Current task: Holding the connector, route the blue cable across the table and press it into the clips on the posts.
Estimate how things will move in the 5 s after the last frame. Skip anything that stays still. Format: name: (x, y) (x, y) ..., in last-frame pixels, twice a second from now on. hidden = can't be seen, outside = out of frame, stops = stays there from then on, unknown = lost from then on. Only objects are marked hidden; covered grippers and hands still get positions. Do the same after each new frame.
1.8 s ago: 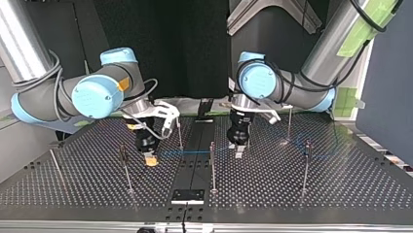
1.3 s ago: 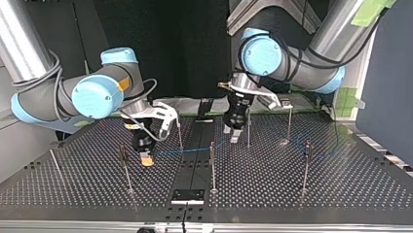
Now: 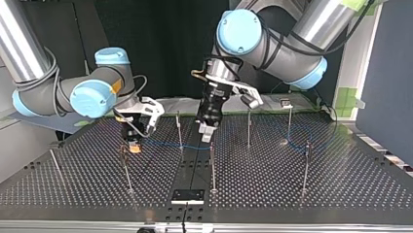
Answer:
blue cable: (267, 122) (265, 121) (264, 121) (263, 121) (263, 121) (263, 120) (261, 119) (259, 117) (257, 114) (256, 113) (255, 111)
dark cable connector: (140, 145) (136, 146) (134, 145) (134, 145) (134, 145) (133, 145) (133, 143) (134, 133) (139, 124) (141, 121) (143, 118)
robot's left gripper: (205, 136) (200, 138) (192, 140) (195, 149) (190, 153) (190, 152) (192, 148) (193, 137) (200, 124) (204, 113) (202, 110)
robot's right gripper: (138, 143) (133, 144) (131, 143) (131, 143) (131, 143) (131, 143) (130, 143) (133, 131) (137, 122) (142, 116) (143, 115)

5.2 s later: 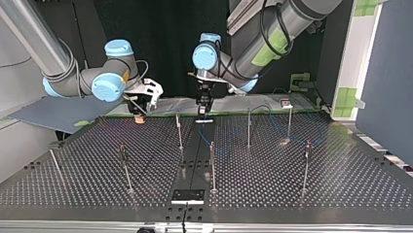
dark cable connector: (144, 117) (143, 117) (142, 116) (137, 119) (130, 124) (128, 126) (133, 127) (137, 127) (139, 127) (138, 127) (132, 128)
robot's left gripper: (202, 112) (199, 115) (195, 120) (195, 125) (196, 136) (198, 132) (197, 127) (192, 121) (188, 115) (176, 107) (159, 102)
robot's right gripper: (142, 115) (141, 114) (141, 114) (135, 117) (126, 123) (127, 126) (132, 127) (138, 127) (138, 127) (138, 127) (132, 127)

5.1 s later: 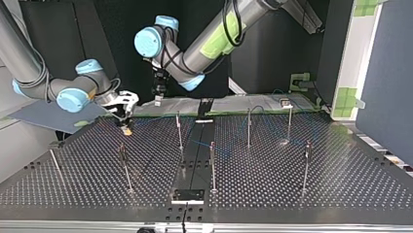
robot's left gripper: (159, 102) (161, 103) (156, 115) (154, 119) (158, 119) (156, 114) (157, 111) (160, 115) stops

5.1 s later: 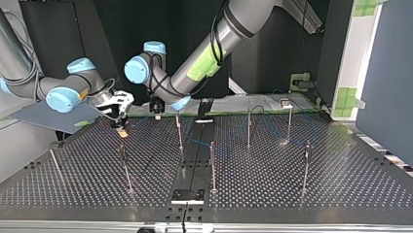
blue cable: (250, 112) (247, 117) (243, 122) (239, 127) (237, 129) (234, 131) (231, 134) stops
dark cable connector: (127, 129) (118, 136) (107, 143) (97, 148) (95, 150) (94, 152) (86, 158) stops
robot's left gripper: (158, 119) (154, 124) (151, 131) (146, 138) (143, 144) (145, 157) (148, 163) (147, 158) (147, 150) (135, 138) (139, 140)
robot's right gripper: (127, 129) (119, 135) (108, 143) (98, 149) (97, 150) (95, 152) (86, 160) stops

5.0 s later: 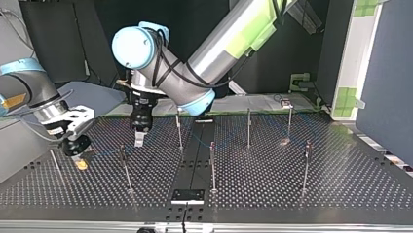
robot's left gripper: (139, 140) (133, 135) (134, 129) (141, 122) (149, 109) (160, 95) (170, 83) (181, 64) (198, 57) (214, 59) (240, 58)

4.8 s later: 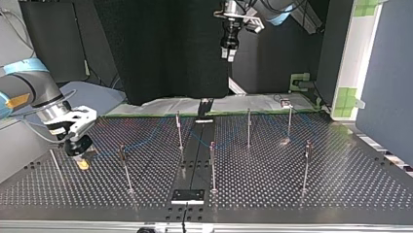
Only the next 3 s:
robot's left gripper: (228, 59) (253, 55) (258, 48) stops

